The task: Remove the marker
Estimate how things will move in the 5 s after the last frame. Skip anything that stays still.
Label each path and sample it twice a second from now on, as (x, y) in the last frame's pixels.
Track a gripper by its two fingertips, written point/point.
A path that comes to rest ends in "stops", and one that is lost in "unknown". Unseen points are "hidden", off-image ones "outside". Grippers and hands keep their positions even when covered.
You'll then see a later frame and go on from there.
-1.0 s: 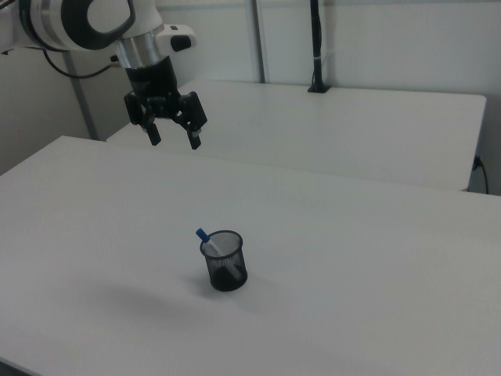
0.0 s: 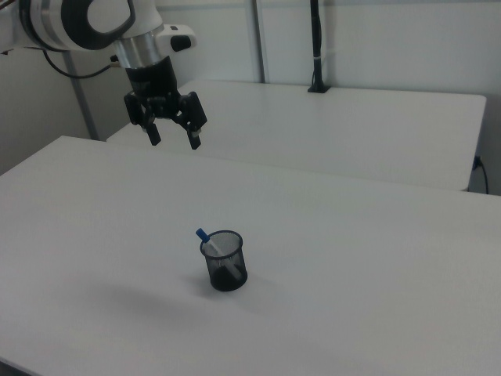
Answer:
blue and white marker: (219, 254) (219, 254) (219, 254) (219, 254) (219, 254) (218, 254) (217, 254) (217, 251) (217, 247) (211, 237) (179, 208)
gripper: (196, 147)/(159, 144) (196, 147)/(159, 145) (197, 174)/(154, 177) (217, 209)/(177, 213) (222, 227)/(187, 228) (209, 233)/(190, 234) (211, 238)/(193, 239) (212, 241)/(194, 243) (210, 240)/(201, 241) (214, 221)/(206, 222) (197, 187)/(188, 187)

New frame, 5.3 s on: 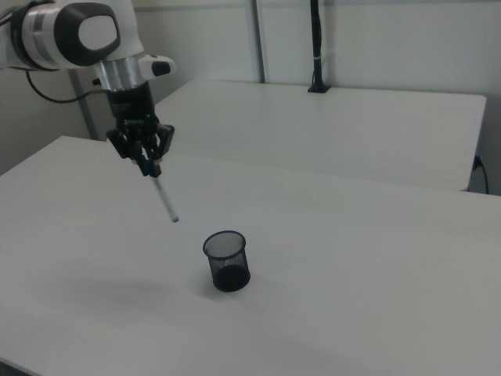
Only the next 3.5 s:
blue and white marker: (161, 192) (130, 214) (126, 230) (128, 243) (134, 248) (140, 254) stops
gripper: (160, 176)/(151, 175) (126, 197)/(119, 194) (127, 224)/(123, 220) (132, 227)/(124, 219) (138, 221)/(121, 205) (144, 178)/(126, 165) (163, 143)/(137, 132) (179, 145)/(146, 139)

